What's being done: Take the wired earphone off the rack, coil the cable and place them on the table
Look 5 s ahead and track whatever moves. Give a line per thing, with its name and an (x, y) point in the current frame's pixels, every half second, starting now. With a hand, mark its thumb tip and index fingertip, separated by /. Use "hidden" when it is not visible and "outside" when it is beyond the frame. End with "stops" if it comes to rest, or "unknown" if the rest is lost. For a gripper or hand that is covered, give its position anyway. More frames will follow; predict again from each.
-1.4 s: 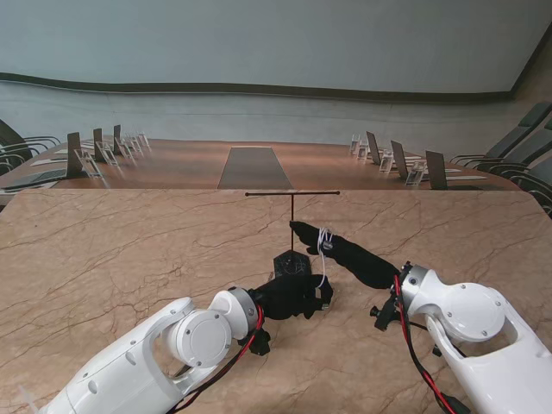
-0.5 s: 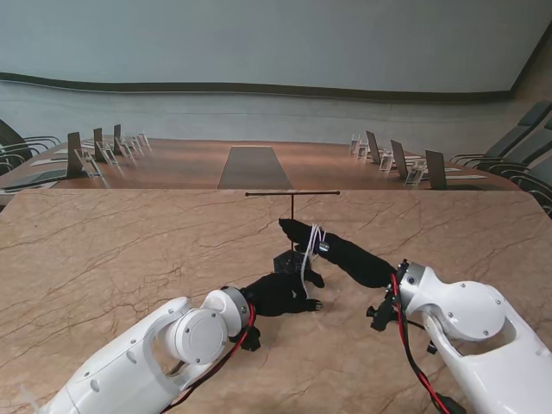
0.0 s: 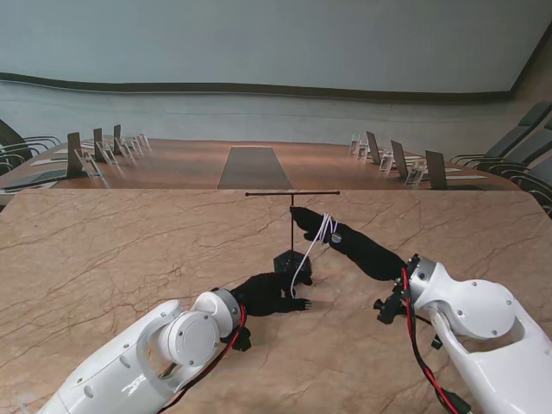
white wired earphone: (318, 241) (324, 248) (330, 255) (334, 259) (332, 259) (329, 258) (327, 255) (324, 249) (320, 244) stops
left black-gloved robot hand: (310, 304)/(310, 283) (296, 298)/(296, 276) (282, 291)/(282, 270) (273, 285)/(273, 263) (279, 276)/(282, 253) (286, 268)/(292, 243) (293, 262)/(300, 238) (304, 258)/(309, 239) (314, 256)/(314, 238) (311, 252)/(313, 234) (309, 248)/(312, 231)
right black-gloved robot hand: (335, 237)/(292, 209) (336, 244)/(297, 218) (338, 252)/(302, 227) (338, 256)/(305, 233) (336, 254)/(305, 232) (333, 251)/(304, 231) (331, 246)/(302, 228) (329, 239)/(299, 221) (326, 232)/(294, 216) (324, 229)/(293, 213) (323, 226)/(292, 210)

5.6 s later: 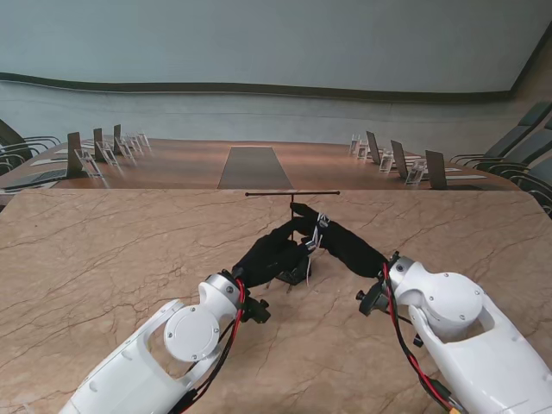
white wired earphone: (317, 238) (315, 236) (312, 236) (309, 235) (308, 233) (306, 236) (301, 239) (298, 240) (299, 237) stops
left black-gloved robot hand: (314, 244)/(314, 229) (320, 244)/(316, 229) (317, 245)/(315, 229) (314, 246)/(313, 230) (314, 244)/(313, 230) (310, 244)/(312, 231) (304, 242)/(305, 229) (297, 240)/(299, 228) (301, 238)/(304, 227) (302, 239)/(304, 228) (296, 237)/(299, 225)
right black-gloved robot hand: (322, 222)/(292, 204) (319, 222)/(289, 205) (316, 221)/(287, 204) (313, 220)/(286, 202) (313, 219)/(289, 198) (313, 226)/(292, 200) (310, 235)/(292, 206) (307, 242)/(283, 210) (310, 235)/(288, 207) (313, 239)/(289, 208) (303, 238)/(285, 207)

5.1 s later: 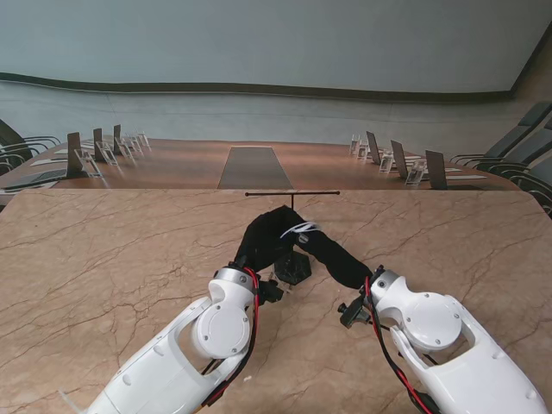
white wired earphone: (298, 233) (298, 235) (296, 230) (295, 227) (297, 230) (300, 236) (301, 240) (301, 243) (302, 247) (299, 255) (305, 247)
left black-gloved robot hand: (295, 236)/(298, 225) (292, 235)/(294, 223) (293, 233)/(296, 220) (294, 234)/(298, 220) (296, 242)/(300, 227) (296, 246)/(300, 232) (296, 247)/(300, 232) (296, 249)/(300, 235) (294, 255)/(298, 239) (290, 256)/(292, 240) (293, 260)/(299, 245)
right black-gloved robot hand: (302, 238)/(285, 207) (304, 242)/(280, 204) (303, 233)/(283, 200) (300, 230)/(283, 201) (292, 236)/(278, 210) (296, 246)/(280, 216) (300, 252)/(282, 217) (302, 256)/(284, 218) (301, 260)/(283, 222) (297, 275)/(280, 233) (306, 262)/(288, 226)

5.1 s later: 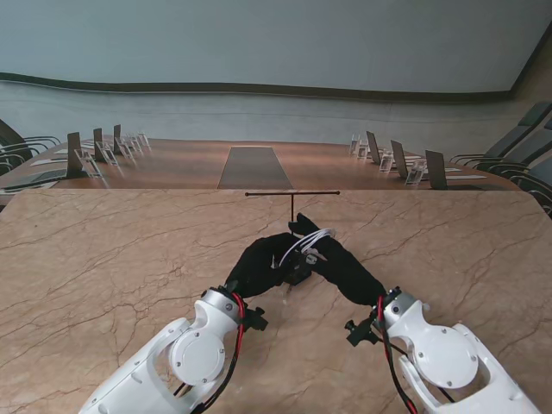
white wired earphone: (307, 245) (308, 246) (306, 246) (306, 246) (304, 246) (304, 245) (304, 244) (302, 246) (303, 253) (304, 256) (307, 255)
left black-gloved robot hand: (294, 261)/(301, 247) (292, 267)/(298, 239) (288, 270)/(293, 239) (290, 266)/(294, 241) (296, 253)/(298, 236) (299, 247)/(298, 234) (300, 246)/(300, 234) (295, 249)/(295, 235) (288, 253)/(289, 239) (287, 256)/(290, 242) (287, 268)/(294, 248)
right black-gloved robot hand: (309, 259)/(291, 224) (307, 258)/(290, 225) (306, 258)/(289, 226) (303, 257)/(288, 225) (302, 259)/(286, 225) (306, 260)/(289, 225) (307, 257)/(290, 224) (296, 261)/(285, 226) (294, 273)/(283, 237) (296, 277)/(286, 246) (303, 272)/(293, 245)

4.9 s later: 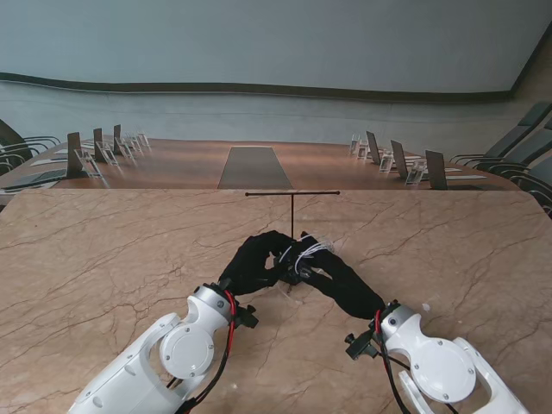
white wired earphone: (308, 255) (305, 254) (303, 253) (301, 252) (303, 251) (304, 249) (303, 248) (300, 250) (301, 258) (305, 267) (311, 278)
left black-gloved robot hand: (285, 267)/(293, 248) (292, 275)/(297, 248) (298, 279)/(300, 246) (294, 274)/(301, 242) (290, 261)/(298, 240) (296, 248)/(299, 235) (296, 242)/(297, 230) (291, 244)/(295, 233) (293, 247)/(298, 236) (298, 256)/(304, 245) (306, 267)/(312, 255)
right black-gloved robot hand: (303, 273)/(293, 245) (302, 270)/(293, 243) (300, 268)/(292, 241) (299, 267)/(291, 241) (299, 268)/(291, 242) (301, 272)/(291, 248) (303, 278)/(291, 254) (306, 288)/(294, 257) (319, 295)/(304, 267) (340, 291)/(323, 263) (362, 279)/(349, 249)

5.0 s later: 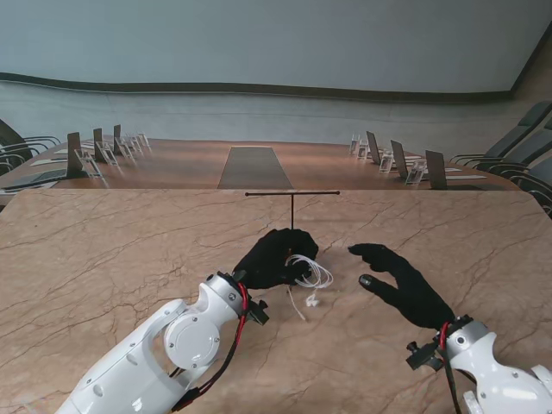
white wired earphone: (311, 278) (342, 293) (361, 293) (354, 289) (354, 285) (356, 285) (348, 289) (340, 286) (336, 279) (331, 282) (329, 280)
left black-gloved robot hand: (306, 267)/(312, 255) (337, 278)/(346, 268) (359, 279)/(369, 269) (356, 270)/(367, 260) (355, 267)/(365, 257) (352, 270)/(361, 260) (343, 274)/(354, 262) (335, 273)/(344, 264) (329, 273)/(338, 265) (322, 273)/(333, 267) (317, 270)/(328, 265)
right black-gloved robot hand: (362, 279)/(349, 249) (363, 280)/(354, 259) (353, 296)/(342, 275) (333, 305)/(331, 286) (332, 306)/(328, 298) (348, 297)/(340, 288) (365, 287)/(360, 270) (369, 282)/(362, 275) (367, 277)/(361, 274) (361, 264)/(356, 258) (360, 262)/(355, 255)

